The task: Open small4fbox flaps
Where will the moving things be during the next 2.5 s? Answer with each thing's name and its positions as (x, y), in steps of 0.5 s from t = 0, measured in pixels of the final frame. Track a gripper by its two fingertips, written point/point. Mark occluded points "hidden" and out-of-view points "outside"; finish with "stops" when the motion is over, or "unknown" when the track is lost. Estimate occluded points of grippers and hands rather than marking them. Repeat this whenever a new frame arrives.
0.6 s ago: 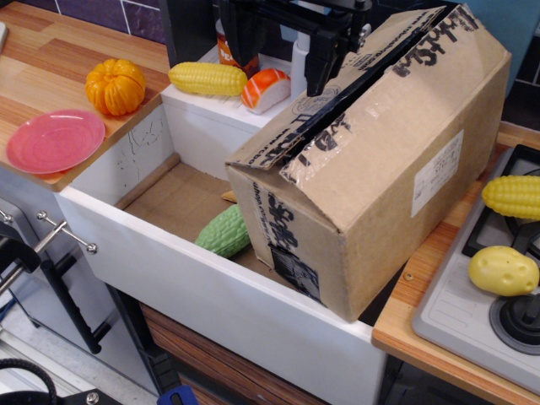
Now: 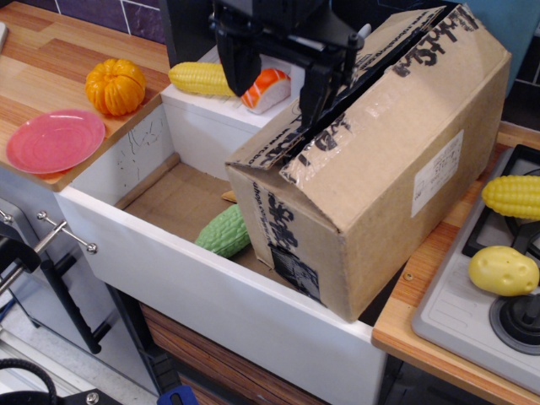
black robot gripper: (239, 96)/(307, 127) (240, 114)/(308, 143) (252, 112)/(322, 137) (288, 104)/(365, 122) (356, 122)/(440, 135) (409, 137)/(501, 145)

